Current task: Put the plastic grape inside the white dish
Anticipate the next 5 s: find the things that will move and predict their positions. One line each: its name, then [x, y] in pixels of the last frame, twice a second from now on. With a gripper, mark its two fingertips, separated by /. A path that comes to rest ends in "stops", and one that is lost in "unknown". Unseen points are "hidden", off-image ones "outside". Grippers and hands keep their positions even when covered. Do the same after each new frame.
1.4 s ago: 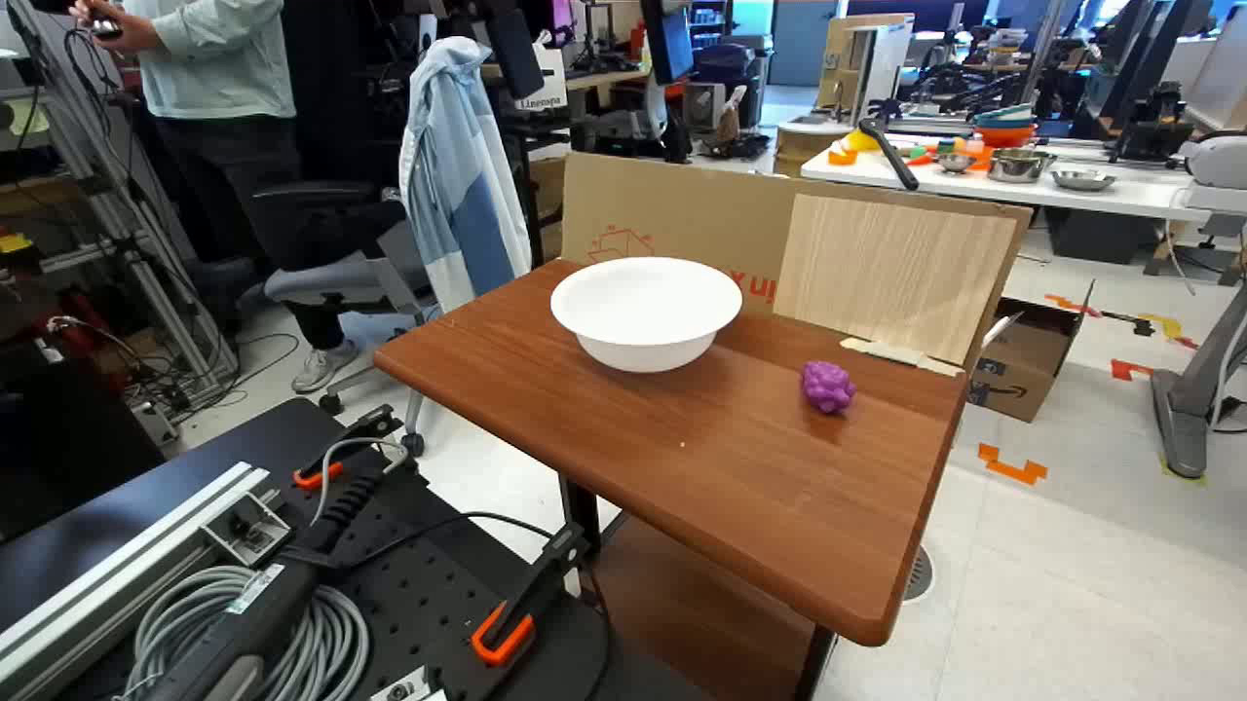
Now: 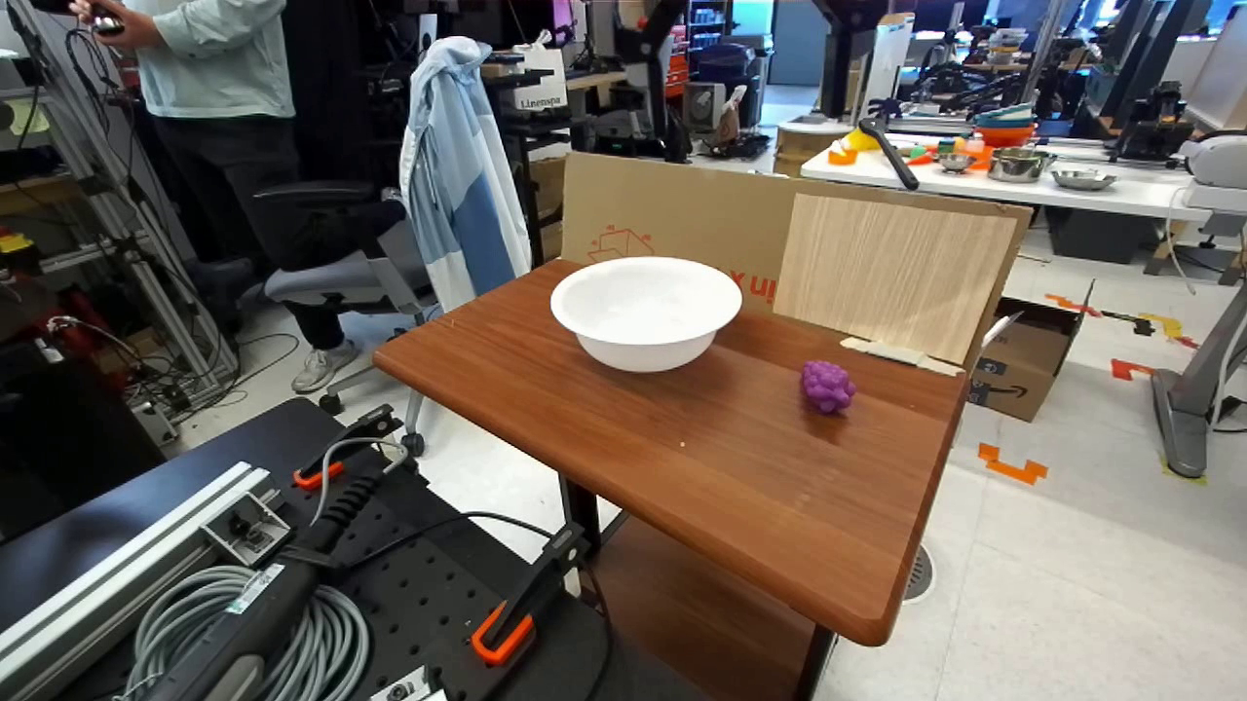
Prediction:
purple plastic grape bunch: [826, 388] [826, 388] [826, 388] [826, 388] [826, 388] [826, 388] [826, 388] [830, 388] [845, 390] [859, 371] [836, 275]
gripper: [829, 116]/[671, 136] [928, 169]/[780, 159] [930, 246]/[809, 233] [924, 285]/[814, 277] [921, 289]/[815, 283] [886, 352]/[784, 339] [902, 387]/[797, 368] [880, 398]/[786, 380] [875, 411]/[821, 400] [882, 402]/[838, 394] [855, 278]/[814, 277]

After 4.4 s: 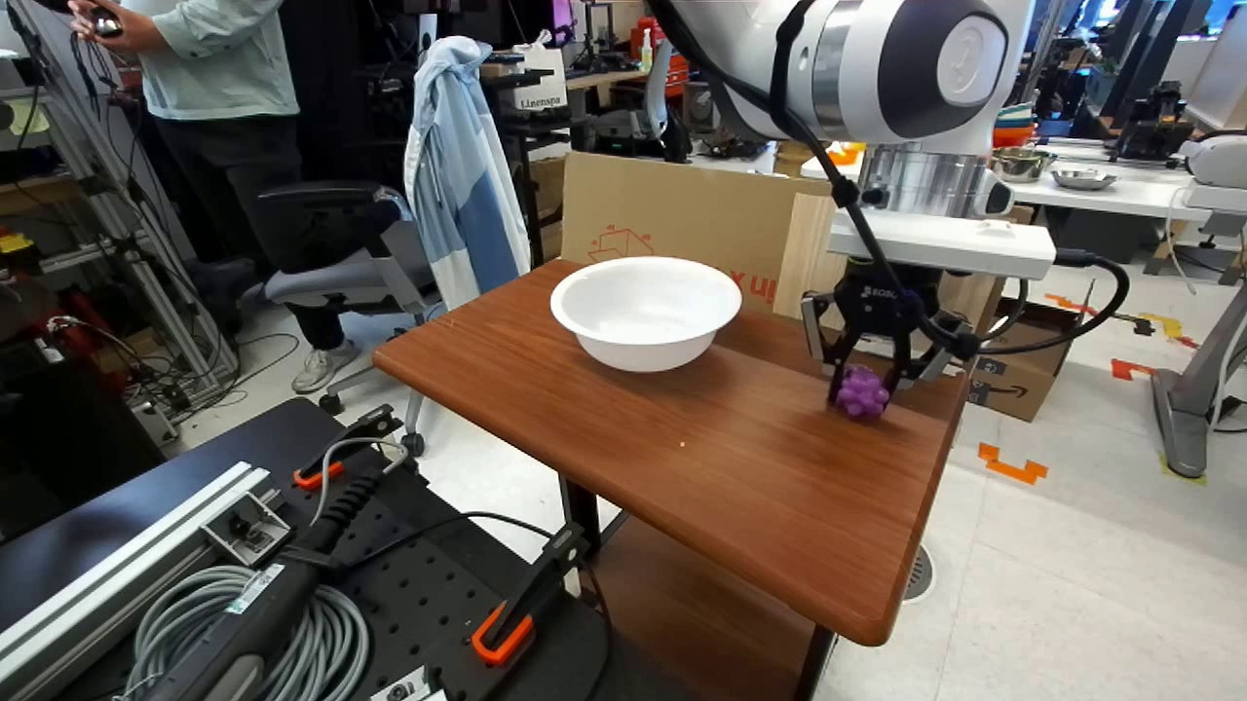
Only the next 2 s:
purple plastic grape bunch: [861, 393] [850, 282] [752, 278] [679, 290] [672, 312]
gripper: [879, 409]/[836, 401] [874, 301]/[832, 299] [753, 263]/[717, 262] [687, 307]/[653, 304] [694, 315]/[620, 312]

